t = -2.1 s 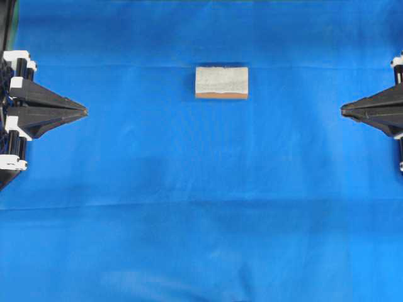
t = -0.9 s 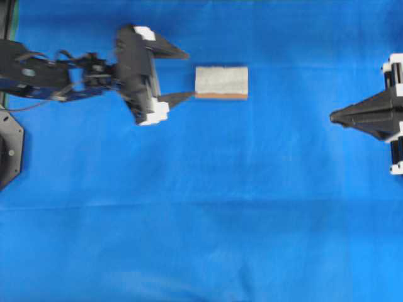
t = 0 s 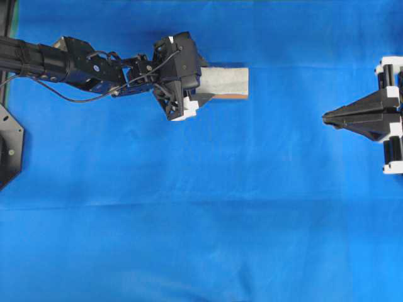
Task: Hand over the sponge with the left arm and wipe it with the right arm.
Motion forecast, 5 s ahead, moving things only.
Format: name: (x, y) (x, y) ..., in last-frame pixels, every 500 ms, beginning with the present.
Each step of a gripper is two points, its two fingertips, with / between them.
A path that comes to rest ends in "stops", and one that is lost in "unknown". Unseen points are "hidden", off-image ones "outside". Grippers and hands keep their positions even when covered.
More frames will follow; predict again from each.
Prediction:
grey and orange sponge: (222, 82) (222, 86) (221, 99) (218, 129) (217, 131) (215, 132) (215, 132) (213, 133) (213, 135) (215, 136) (218, 139)
robot's left gripper: (207, 61)/(215, 99) (208, 77)/(212, 95) (207, 84)/(211, 103) (202, 119)/(204, 139) (201, 118)/(204, 139) (201, 119)/(203, 139) (201, 119)/(203, 139) (201, 120)/(203, 138) (202, 121)/(204, 137) (180, 106)/(183, 148) (138, 106)/(137, 151)
robot's right gripper: (329, 127)/(328, 113) (327, 127)/(326, 114) (324, 120)/(324, 107) (317, 114)/(317, 101) (277, 133)/(276, 109) (228, 153)/(230, 106) (225, 154)/(227, 109) (221, 158)/(223, 114) (223, 146)/(223, 127) (227, 146)/(228, 128) (232, 146)/(233, 128)

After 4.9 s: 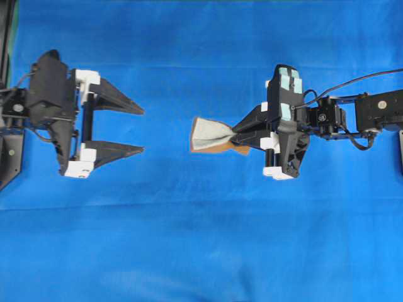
grey and orange sponge: (219, 137) (218, 144) (218, 151) (219, 128) (220, 105) (220, 108) (221, 115) (225, 100) (218, 120) (217, 168) (218, 134)
robot's right gripper: (232, 146)/(233, 128) (230, 153)/(230, 136) (228, 160)/(229, 145) (229, 127)/(232, 112) (232, 106)/(236, 92) (228, 167)/(229, 152) (230, 170)/(231, 154) (237, 104)/(241, 90) (230, 142)/(233, 127) (229, 186)/(229, 169) (230, 138)/(232, 123)

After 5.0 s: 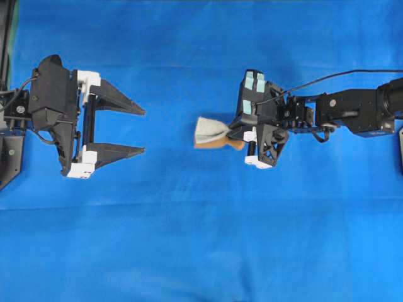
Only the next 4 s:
robot's left gripper: (143, 108)/(142, 153) (143, 108)/(142, 153) (143, 108)/(142, 153) (143, 108)/(142, 153) (143, 108)/(142, 153) (143, 109)/(142, 153) (116, 102)/(114, 148) (68, 99)/(62, 148) (57, 107)/(52, 153)
robot's right gripper: (230, 138)/(232, 123) (230, 139)/(233, 123) (228, 154)/(233, 118) (227, 153)/(231, 115) (231, 142)/(235, 99) (233, 141)/(236, 96) (278, 134)/(280, 85) (351, 135)/(352, 85) (360, 144)/(359, 99)

